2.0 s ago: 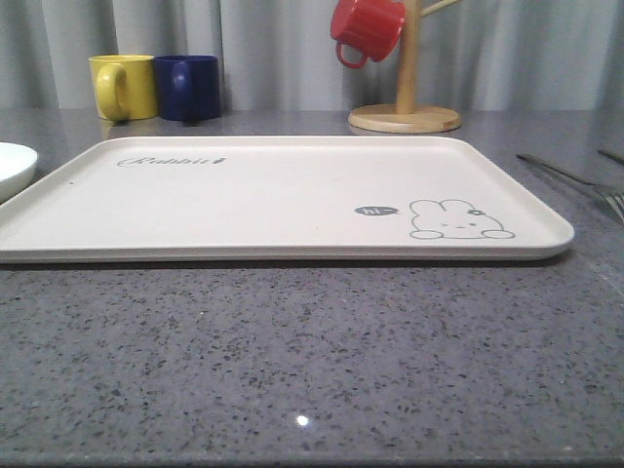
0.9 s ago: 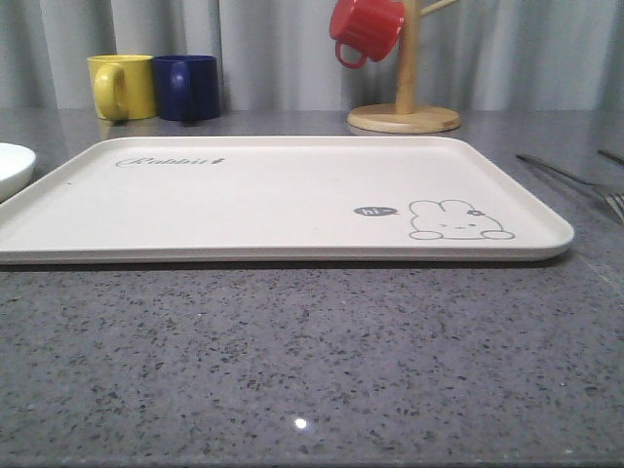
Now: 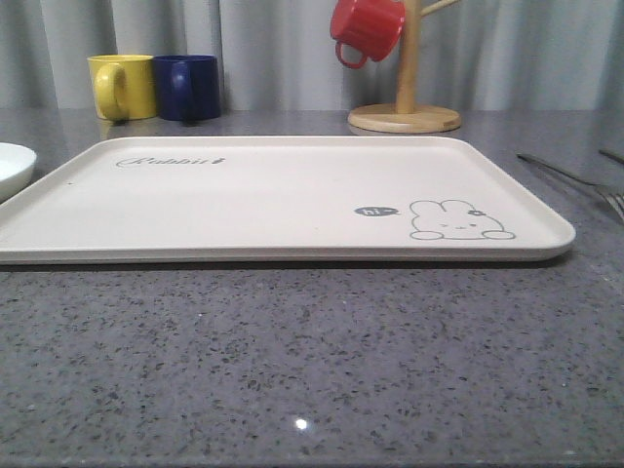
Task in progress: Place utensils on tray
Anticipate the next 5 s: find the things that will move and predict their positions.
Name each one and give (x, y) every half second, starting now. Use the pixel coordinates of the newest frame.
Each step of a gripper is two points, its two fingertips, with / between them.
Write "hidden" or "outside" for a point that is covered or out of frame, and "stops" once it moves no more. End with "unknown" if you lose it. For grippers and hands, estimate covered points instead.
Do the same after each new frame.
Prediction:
white plate: (15, 170) (15, 170) (14, 167) (24, 137) (127, 84) (153, 166) (159, 180) stops
robot's left gripper: outside outside outside outside outside (15, 86)/(18, 86) outside outside outside outside outside

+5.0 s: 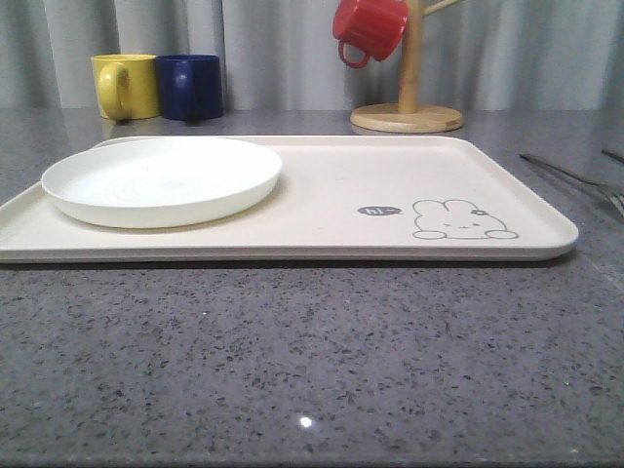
metal fork: (585, 182) (585, 182) (585, 182) (585, 182) (583, 176) (524, 140) (408, 143) (335, 194) (331, 192) stops
robot's right gripper: outside outside outside (547, 150)/(592, 154) (558, 169)/(563, 169) (517, 80)/(521, 81) (341, 138)/(346, 139) (312, 167)/(317, 168) (288, 155)/(333, 170) (437, 56)/(489, 55) (604, 66)/outside

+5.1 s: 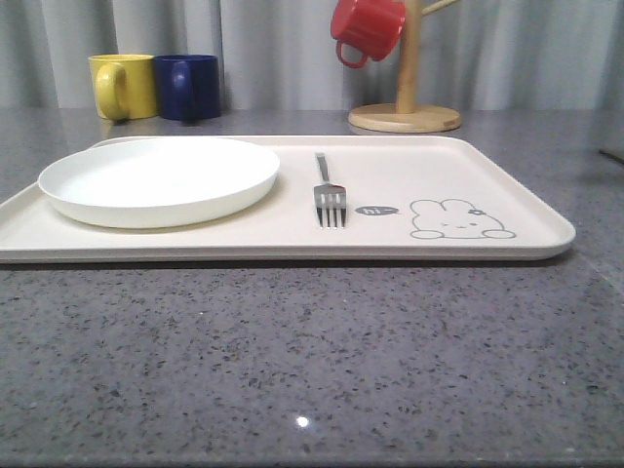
metal chopsticks: (613, 156) (613, 156) (613, 132) (613, 107) (491, 115) (411, 175) (395, 190) stops
robot's right gripper: outside outside outside outside (494, 80)/(509, 84) (376, 175)/(390, 178) (368, 168)/(408, 177) (475, 40)/(523, 45) outside outside outside

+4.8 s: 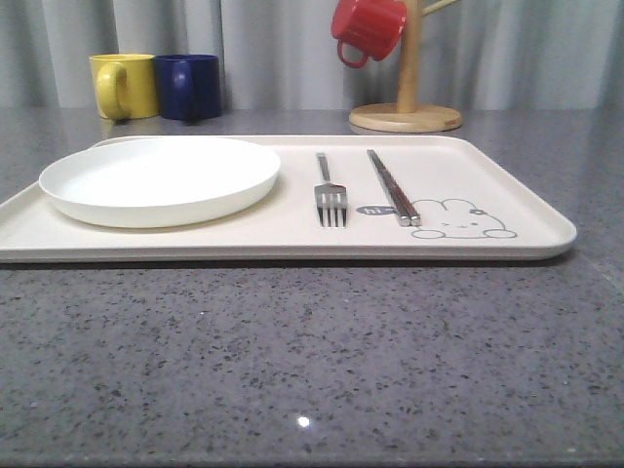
metal spoon: hidden hidden (603, 55) (515, 118) (484, 148) (473, 165) (462, 183) stops
robot's right gripper: outside outside outside (467, 89)/(473, 90) (433, 153)/(439, 155) (419, 152)/(451, 160) (473, 67)/(473, 67) outside outside outside outside

